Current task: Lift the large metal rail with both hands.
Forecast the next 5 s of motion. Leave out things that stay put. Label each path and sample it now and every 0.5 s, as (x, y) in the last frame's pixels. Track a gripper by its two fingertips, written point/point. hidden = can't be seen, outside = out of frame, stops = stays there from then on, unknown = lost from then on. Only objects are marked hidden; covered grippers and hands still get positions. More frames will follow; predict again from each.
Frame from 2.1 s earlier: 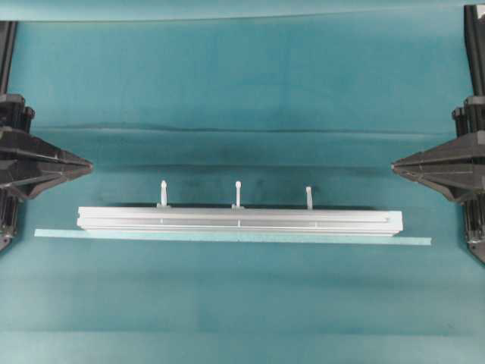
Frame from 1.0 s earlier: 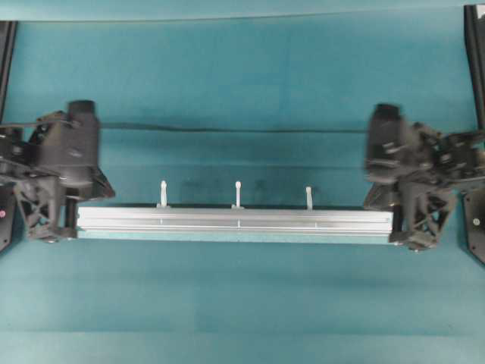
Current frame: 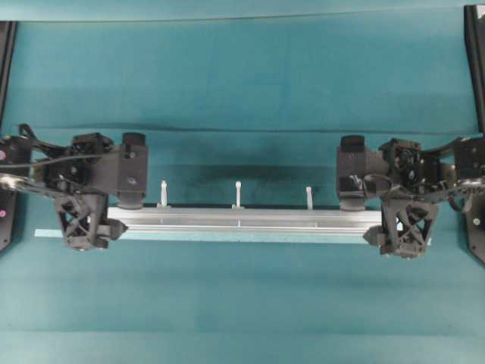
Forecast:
large aluminium rail: (239, 221) (239, 221) (239, 221) (239, 221) (240, 220) (242, 213) (240, 195) (242, 176) (245, 162) (245, 157) (241, 156)
left gripper: (128, 228)/(129, 191) (133, 231)/(134, 196) (137, 234)/(138, 201) (140, 234)/(141, 205) (141, 230)/(142, 208) (138, 223)/(139, 199) (124, 209)/(125, 181) (111, 192)/(112, 158) (100, 178)/(101, 141) (92, 171)/(93, 134) (91, 173)/(92, 134)
right gripper: (363, 236)/(364, 198) (357, 239)/(358, 203) (351, 242)/(351, 207) (347, 241)/(348, 211) (346, 234)/(347, 213) (352, 228)/(352, 204) (372, 212)/(371, 184) (394, 198)/(394, 164) (408, 190)/(409, 153) (413, 190)/(414, 152) (415, 189)/(417, 150)

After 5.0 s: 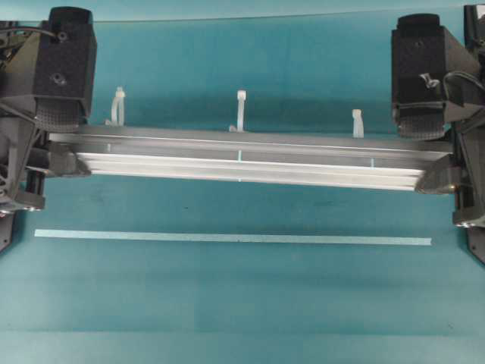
large aluminium rail: (241, 156) (247, 170) (246, 189) (242, 201) (238, 211) (240, 217) stops
left gripper: (91, 173)/(92, 134) (107, 182)/(109, 147) (125, 198)/(127, 170) (135, 210)/(136, 185) (142, 220)/(144, 198) (148, 225)/(149, 204) (149, 227)/(151, 207) (149, 230)/(150, 209) stops
right gripper: (415, 189)/(417, 150) (405, 200)/(408, 166) (384, 213)/(385, 184) (366, 221)/(367, 196) (350, 229)/(352, 207) (347, 234)/(349, 212) (345, 236)/(346, 215) (345, 236)/(346, 215) (344, 236)/(345, 214) (342, 234)/(342, 213) (341, 233)/(342, 211)

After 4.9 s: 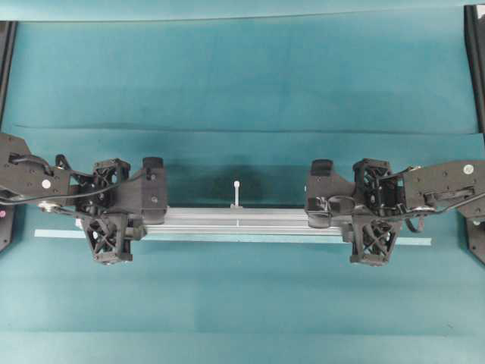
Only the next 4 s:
left gripper: (146, 231)/(147, 210) (146, 233)/(147, 206) (146, 235)/(147, 202) (129, 227)/(131, 188) (87, 206)/(92, 160) (46, 184)/(53, 132) (48, 184)/(56, 132) (51, 183)/(58, 133) (54, 183)/(61, 133)
right gripper: (341, 234)/(342, 212) (340, 233)/(341, 206) (339, 232)/(340, 200) (355, 216)/(357, 179) (395, 180)/(397, 136) (436, 144)/(438, 93) (444, 143)/(445, 98) (451, 142)/(451, 103) (459, 141)/(458, 108)

